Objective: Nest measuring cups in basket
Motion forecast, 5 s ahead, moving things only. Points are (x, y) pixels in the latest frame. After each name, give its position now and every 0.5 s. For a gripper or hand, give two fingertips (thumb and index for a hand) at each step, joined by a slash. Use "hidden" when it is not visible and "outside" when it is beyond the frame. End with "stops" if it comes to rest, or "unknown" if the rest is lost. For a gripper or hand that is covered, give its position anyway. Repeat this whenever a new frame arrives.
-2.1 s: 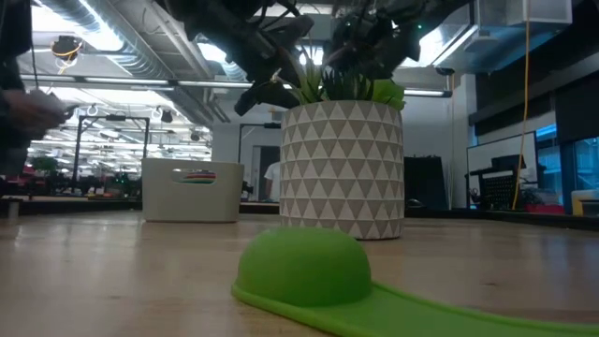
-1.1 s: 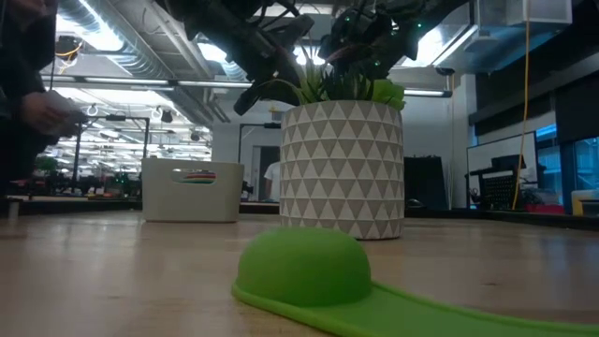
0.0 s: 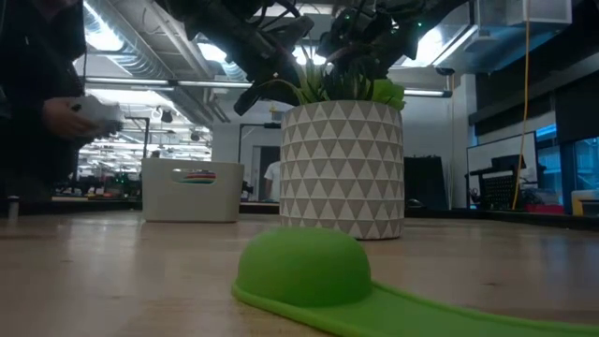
red measuring cup: hidden hidden hidden (326, 86) (328, 79) (332, 74) (335, 70) stops
small white box: (94, 116) (94, 119) (94, 123) (95, 126) (99, 133) (96, 138) (94, 135) (91, 128) (89, 120) (92, 115) (98, 112)
hand on the left: (79, 101)/(97, 125) (81, 100)/(97, 123) (83, 100)/(97, 121) (83, 97)/(95, 116) (81, 96)/(91, 113) (80, 113)/(84, 130) (76, 114)/(79, 133) (76, 101)/(83, 113) (75, 88)/(87, 92) (75, 84)/(87, 96) (74, 87)/(85, 115)
robot's left gripper: (310, 107)/(311, 107) (310, 108)/(311, 107) (307, 106)/(308, 105) (316, 76)/(317, 76) (318, 73)/(318, 73) (320, 65)/(320, 65) (323, 60)/(323, 60) stops
robot's right gripper: (316, 118)/(311, 119) (331, 81)/(326, 81) (380, 62)/(373, 66) (375, 83)/(373, 90) (374, 100)/(374, 108) (371, 91)/(372, 101) (370, 89)/(371, 100) (361, 99)/(363, 109) (349, 115)/(350, 126) (353, 107)/(353, 118) (361, 85)/(359, 95)

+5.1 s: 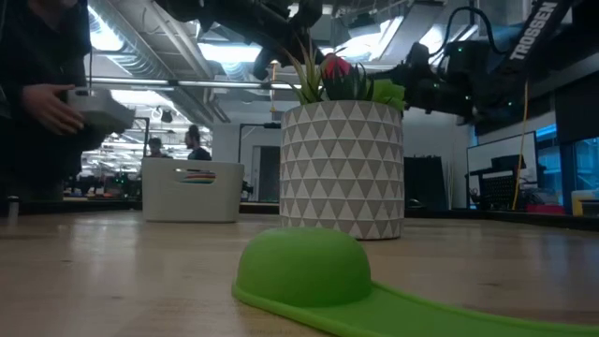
red measuring cup: (337, 68) (340, 62) (343, 56) (346, 51) (347, 48) (348, 50) (354, 55) (365, 65) (356, 66) (317, 56) (279, 60)
small white box: (99, 111) (92, 86) (84, 61) (80, 54) (93, 123) (92, 149) (92, 165) hidden hidden hidden hidden
hand on the left: (74, 87)/(84, 119) (62, 71)/(80, 98) (51, 54)/(75, 78) (46, 51)/(71, 72) (71, 98)/(70, 124) (75, 118)/(68, 148) (78, 129)/(67, 163) outside outside outside outside
robot's left gripper: (324, 59)/(324, 59) (327, 53)/(328, 53) (327, 53)/(328, 53) (328, 53)/(328, 53) (326, 55)/(326, 54) (325, 57)/(328, 53) (322, 63)/(331, 55) (321, 75)/(329, 66) (313, 64)/(320, 57) (275, 47)/(281, 40) (255, 47)/(260, 40)
robot's right gripper: (360, 79)/(358, 89) (360, 70)/(357, 80) (361, 59)/(357, 68) (356, 42)/(352, 49) (354, 45)/(354, 45) (354, 46)/(354, 47) (358, 53)/(358, 53) (376, 63)/(376, 64) (368, 53)/(367, 53) (318, 44)/(318, 45) (280, 53)/(280, 53)

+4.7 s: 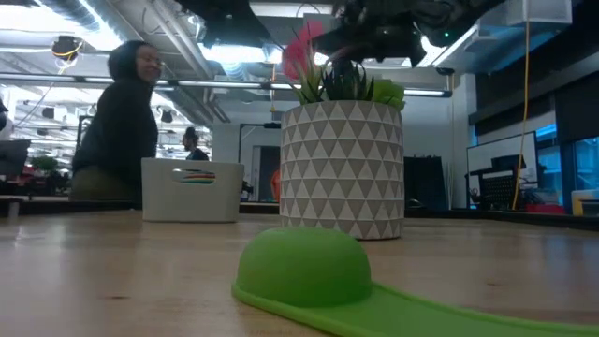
red measuring cup: (301, 52) (264, 65) (242, 81) (228, 109) (214, 135) (211, 145) (211, 149) (212, 151) (211, 155) (210, 158) (210, 161)
robot's left gripper: (263, 44)/(268, 37) (254, 50)/(258, 42) (242, 63)/(246, 55) (210, 65)/(213, 57) stops
robot's right gripper: (308, 44)/(307, 45) (262, 58)/(261, 59) (253, 69)/(253, 69) (238, 95)/(238, 96) (219, 130)/(219, 131) (221, 134)/(221, 135) (221, 136)/(221, 139) (221, 136)/(221, 140) (221, 136)/(221, 142) stops

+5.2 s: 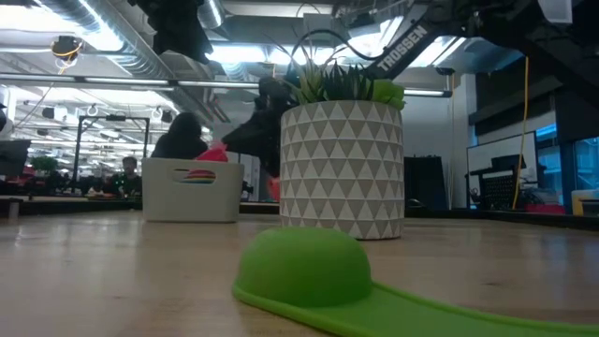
red measuring cup: (210, 162) (205, 170) (202, 173) stops
robot's left gripper: (208, 62)/(212, 54) (208, 62)/(212, 54) (208, 62)/(212, 54) (208, 62)/(212, 54) (209, 62)/(212, 54) (209, 61)/(212, 54) (220, 51)/(223, 44) (228, 33)/(228, 22) (226, 13)/outside stops
robot's right gripper: (225, 140)/(225, 146) (231, 139)/(231, 152) (246, 148)/(245, 160) (237, 152)/(240, 164) (228, 166)/(235, 174) (231, 91)/(234, 104) (295, 6)/(286, 29) outside outside outside outside

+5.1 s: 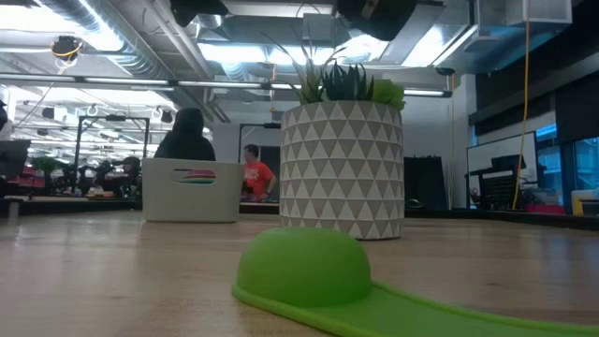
robot's right gripper: outside outside outside outside outside/(317, 6) outside outside outside/(327, 87) (314, 105)/(297, 147) (293, 247)/(283, 234) (292, 280)/(287, 253)

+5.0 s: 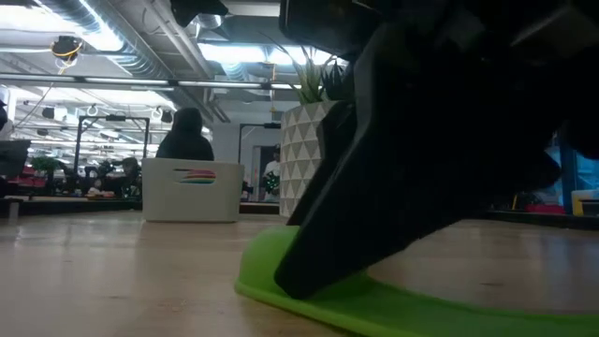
green measuring cup: (367, 290) (369, 291) (366, 290) (367, 153) (290, 7) hidden hidden hidden hidden hidden hidden
robot's left gripper: (226, 12)/outside (226, 12)/outside (226, 12)/outside (226, 12)/outside outside outside outside outside outside outside outside
robot's right gripper: (292, 280)/(287, 253) (292, 280)/(287, 253) (289, 277)/(285, 252) (246, 177)/(253, 174) (196, 2)/(217, 7) outside outside outside outside outside outside

